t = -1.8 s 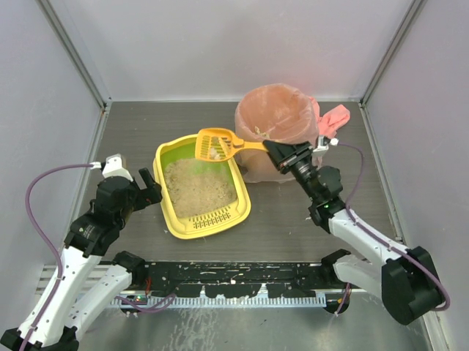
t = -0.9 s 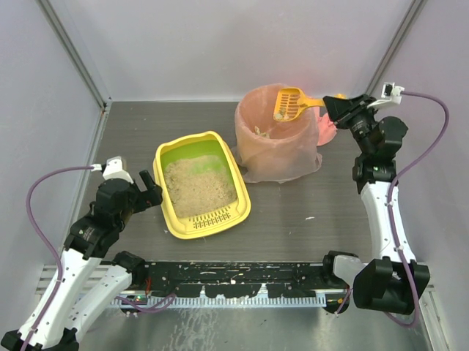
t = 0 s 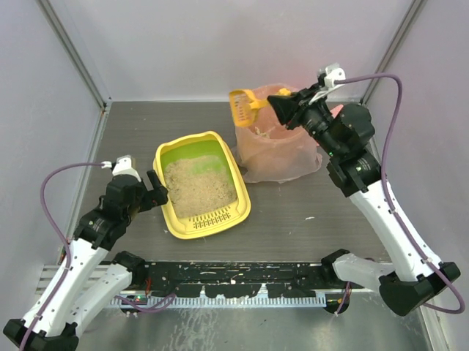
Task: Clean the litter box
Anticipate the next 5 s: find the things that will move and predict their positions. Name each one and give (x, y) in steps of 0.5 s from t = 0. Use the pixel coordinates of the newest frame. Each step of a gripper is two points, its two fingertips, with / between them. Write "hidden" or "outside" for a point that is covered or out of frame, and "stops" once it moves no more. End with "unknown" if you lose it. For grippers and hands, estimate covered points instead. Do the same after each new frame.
orange slotted litter scoop: (249, 105) (207, 158) (206, 169) (195, 170) (187, 173) (188, 178) (189, 184) (189, 187) (191, 186) (195, 182) (203, 180)
robot's left gripper: (140, 196)/(165, 189) (146, 196)/(167, 190) (155, 198)/(171, 194) (163, 196)/(172, 194) (164, 196)/(172, 195) (162, 195)/(169, 194) (158, 197)/(173, 194) (153, 193)/(174, 188) (150, 189)/(172, 185) (149, 190)/(171, 185) (143, 185)/(166, 180)
robot's right gripper: (269, 97)/(275, 95) (214, 137)/(219, 136) (208, 148)/(213, 147) (201, 151)/(206, 151) (194, 159)/(198, 160) (203, 168)/(206, 170) (206, 181)/(209, 183) (209, 183)/(212, 186) (215, 183)/(217, 186) (221, 180)/(224, 182) (232, 181)/(234, 183)

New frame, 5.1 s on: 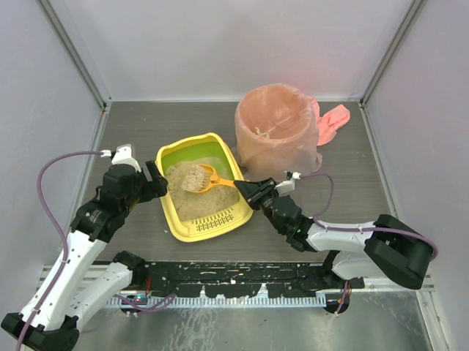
orange slotted litter scoop: (205, 179) (208, 172) (209, 168) (209, 169) (208, 172) (206, 175) (207, 175) (206, 167) (203, 151) (259, 103) (287, 104)
robot's left gripper: (142, 186)/(165, 180) (140, 187)/(163, 181) (139, 187)/(162, 181) (141, 189)/(163, 182) (140, 190)/(163, 183) (139, 190)/(162, 184) (138, 190)/(161, 184) (137, 190)/(161, 184) (134, 190)/(158, 183) (128, 193)/(155, 185) (128, 194)/(155, 186)
robot's right gripper: (236, 181)/(238, 183) (243, 178)/(243, 180) (246, 173)/(246, 175) (245, 171)/(245, 173) (243, 172)/(243, 174) (239, 173)/(240, 175) (241, 172)/(242, 174) (242, 169)/(243, 172) (238, 153)/(239, 155) (293, 109)/(294, 112) (314, 106)/(318, 108)

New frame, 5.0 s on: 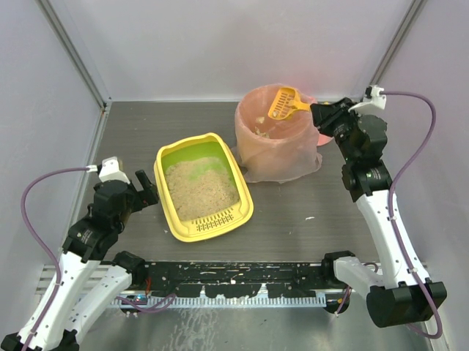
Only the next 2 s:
orange slotted litter scoop: (289, 105) (266, 130) (242, 156) (218, 181) (221, 191)
robot's right gripper: (313, 106)/(317, 107) (308, 107)/(313, 107) (302, 93)/(307, 93) (236, 173)/(240, 173) (236, 179)/(248, 180)

